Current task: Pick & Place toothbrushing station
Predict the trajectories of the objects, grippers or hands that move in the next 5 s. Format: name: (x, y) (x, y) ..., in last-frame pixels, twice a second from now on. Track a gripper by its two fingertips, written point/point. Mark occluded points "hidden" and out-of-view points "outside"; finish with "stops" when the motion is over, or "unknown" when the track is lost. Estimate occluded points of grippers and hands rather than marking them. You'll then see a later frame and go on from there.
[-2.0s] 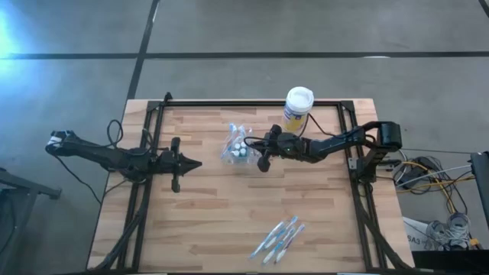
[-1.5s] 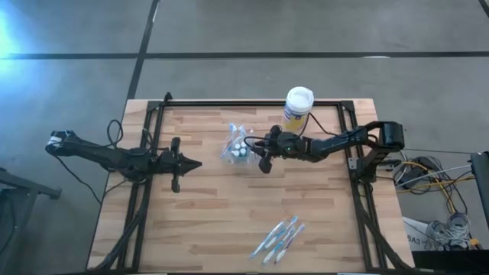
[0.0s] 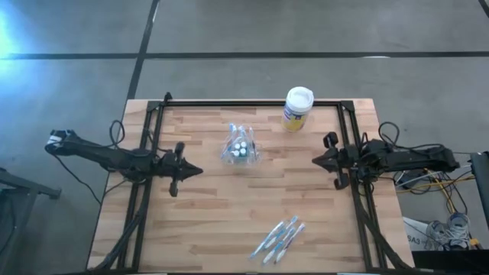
white and light blue toothbrush: (267, 239) (267, 239) (267, 239) (267, 239) (266, 238) (262, 235) (257, 232) (255, 231) (254, 231) (249, 224) (246, 209)
robot's left gripper: (201, 169)/(201, 169) (218, 183)/(218, 184) (255, 223)/(254, 224) (279, 225)/(281, 234) (278, 228)/(282, 239) (266, 218)/(270, 228) (265, 214)/(270, 224) (258, 212)/(262, 222) (255, 214)/(259, 224) (257, 218)/(257, 218) (259, 208)/(259, 208)

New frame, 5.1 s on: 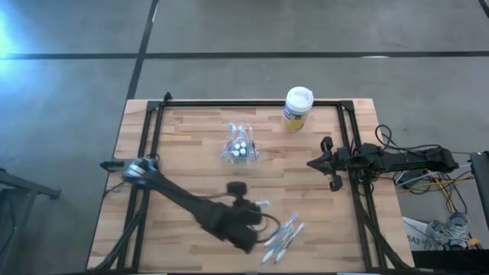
white and light blue toothbrush: (246, 206) (218, 189) (200, 180) (188, 171) (180, 165) (196, 149) (216, 140) (224, 139) (226, 141) stops
robot's left gripper: (255, 203)/(255, 203) (221, 185)/(221, 185) (197, 177)/(197, 177) (187, 164)/(187, 164) (180, 166)/(180, 166) (195, 151)/(195, 151) (220, 129)/(220, 129) (221, 131)/(221, 131) (225, 134)/(225, 134) (230, 139)/(230, 139) (230, 140)/(230, 140)

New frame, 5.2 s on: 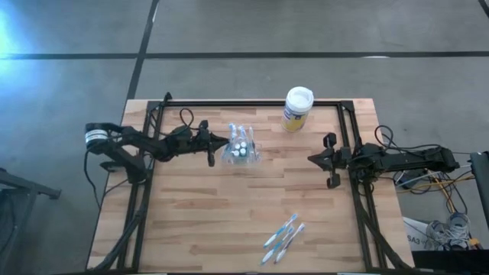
white and blue toothbrush: (280, 231) (280, 231) (280, 231) (280, 231) (280, 231) (280, 231) (280, 230) (280, 229) (276, 221) (265, 205) (263, 203)
robot's left gripper: (230, 138)/(230, 140) (227, 132)/(229, 140) (218, 129)/(219, 137) (231, 158)/(231, 159) (263, 198)/(263, 198) (285, 219)/(285, 223) (286, 220)/(286, 231) (285, 217)/(286, 228) (282, 219)/(282, 220) (272, 205)/(272, 205) (270, 202)/(271, 209)

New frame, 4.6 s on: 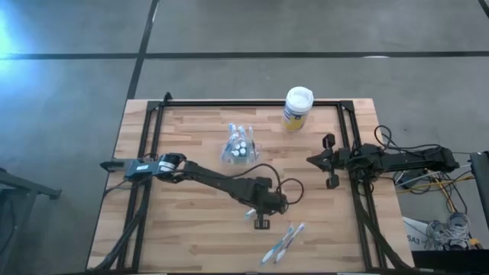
white and blue toothbrush: (263, 202) (263, 203) (263, 203) (261, 201) (257, 197) (240, 187) (224, 178) (216, 171) (241, 176) (266, 181) (282, 183)
robot's left gripper: (271, 206)/(271, 206) (269, 201)/(270, 210) (263, 200)/(265, 210) (262, 202)/(262, 203) (265, 200)/(265, 201) (245, 189)/(245, 190) (213, 171)/(213, 172) (213, 170)/(213, 171) (243, 178)/(243, 179) (270, 180)/(270, 181) (279, 177)/(279, 178)
robot's right gripper: (307, 159)/(307, 159) (307, 159)/(307, 159) (307, 159)/(307, 159) (307, 159)/(307, 159) (307, 159)/(307, 159) (307, 159)/(307, 159) (309, 163)/(309, 163) (306, 166)/(305, 165) (306, 172)/(302, 161) (294, 181)/(289, 165) (290, 186)/(284, 171)

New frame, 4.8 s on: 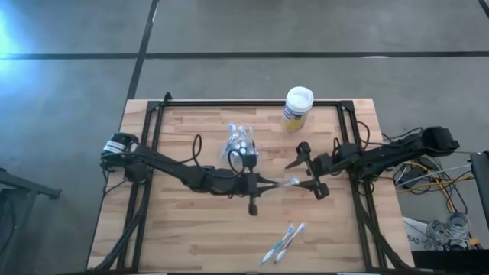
white and blue toothbrush: (281, 184) (283, 181) (284, 179) (286, 180) (291, 179) (302, 175) (316, 168) (324, 160) (317, 160) (312, 162) (309, 157)
robot's left gripper: (277, 180)/(277, 181) (281, 177)/(281, 178) (280, 175)/(280, 176) (280, 178)/(280, 182) (261, 176)/(260, 188) (229, 174)/(229, 175) (200, 165)/(200, 165) (196, 162)/(196, 162) stops
robot's right gripper: (292, 184)/(286, 168) (285, 186)/(280, 174) (284, 183)/(281, 177) (283, 182)/(283, 181) (287, 183)/(286, 183) (299, 178)/(299, 177) (315, 174)/(315, 173) (323, 163)/(323, 162) (315, 161)/(315, 161) (311, 162)/(311, 161) (310, 161)/(310, 161)

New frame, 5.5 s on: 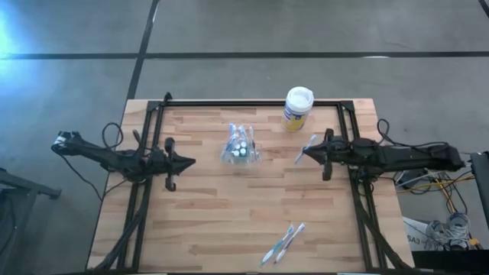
white and blue toothbrush: (306, 149) (279, 143) (262, 141) (258, 142) (256, 144) (258, 143) stops
robot's right gripper: (303, 151)/(303, 151) (276, 146)/(276, 145) (260, 138)/(261, 137) (255, 143)/(255, 142) (254, 146)/(254, 146) (254, 147)/(256, 142) (266, 151)/(267, 143) (303, 157)/(303, 157) (311, 158)/(311, 158) stops

